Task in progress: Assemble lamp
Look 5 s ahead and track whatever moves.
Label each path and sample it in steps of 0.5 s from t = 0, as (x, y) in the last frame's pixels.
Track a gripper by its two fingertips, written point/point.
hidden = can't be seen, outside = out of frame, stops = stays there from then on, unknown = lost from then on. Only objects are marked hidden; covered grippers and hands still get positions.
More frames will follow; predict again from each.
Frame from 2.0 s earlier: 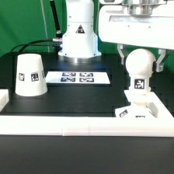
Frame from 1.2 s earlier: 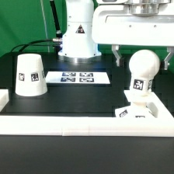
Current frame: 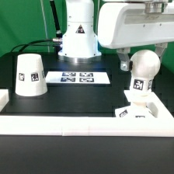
gripper: (129, 69)/(153, 65) (135, 70)/(148, 64) (144, 72)/(149, 65) (144, 72)/(148, 66) (135, 71)/(151, 67) (131, 70)/(155, 68) (129, 69)/(157, 69) (126, 69)/(155, 71) (130, 67)/(154, 72) (133, 67)/(150, 74) (134, 66)/(154, 74)

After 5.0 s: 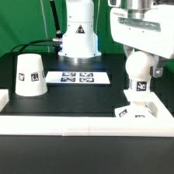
gripper: (134, 66)/(154, 74) (131, 68)/(161, 74) (128, 71)/(163, 72) (128, 73)/(160, 70) (133, 74)/(155, 68) (136, 75)/(150, 68) (138, 74)/(149, 69) (134, 74)/(151, 70) (129, 72)/(155, 71) (126, 70)/(155, 73) (127, 69)/(154, 74)

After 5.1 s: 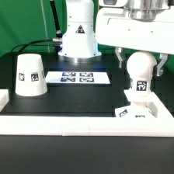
gripper: (127, 69)/(154, 74) (130, 68)/(152, 74) (127, 68)/(158, 74) (124, 70)/(159, 73) (125, 72)/(158, 70) (127, 74)/(155, 69) (131, 75)/(150, 68) (138, 76)/(147, 68) (139, 76)/(145, 69) (137, 75)/(148, 69) (132, 74)/(153, 70)

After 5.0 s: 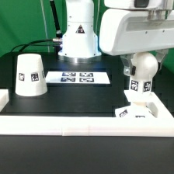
white lamp bulb: (142, 73) (142, 73) (142, 73) (140, 72) (139, 72) stops
gripper: (132, 74)/(153, 70) (129, 73)/(156, 71) (127, 72)/(156, 72) (126, 70)/(155, 74) (126, 69)/(152, 74) (122, 64)/(155, 68) (115, 49)/(149, 51) (113, 49)/(147, 51) (108, 50)/(141, 51) (93, 49)/(125, 50) (69, 53)/(100, 53)

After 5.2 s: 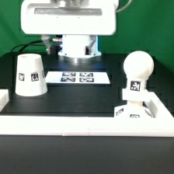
white lamp shade: (31, 76) (31, 76) (31, 76) (31, 76) (31, 76) (31, 76) (31, 76) (32, 76) (38, 71) (44, 67) (53, 62)
gripper: (55, 54)/(85, 54) (46, 55)/(75, 56) (45, 55)/(73, 55) (41, 50)/(67, 49) (36, 54)/(62, 53) (33, 59)/(59, 58) (31, 64)/(56, 64) (38, 64)/(49, 64) (43, 64)/(45, 64) (49, 61)/(51, 61) (71, 47)/(73, 47)

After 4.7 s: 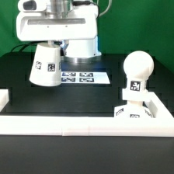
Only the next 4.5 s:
white lamp shade: (47, 65) (58, 60) (69, 55) (80, 49) (101, 31) (119, 18) (121, 20) (130, 24) (136, 38) (143, 52)
gripper: (57, 56)/(59, 56) (81, 43)/(82, 42) (92, 39)/(94, 39) (94, 38)/(96, 38) (117, 21)/(119, 21) (136, 2)/(138, 2) (136, 5)/(138, 5) (149, 8)/(151, 8) (158, 22)/(160, 22) (160, 39)/(163, 39)

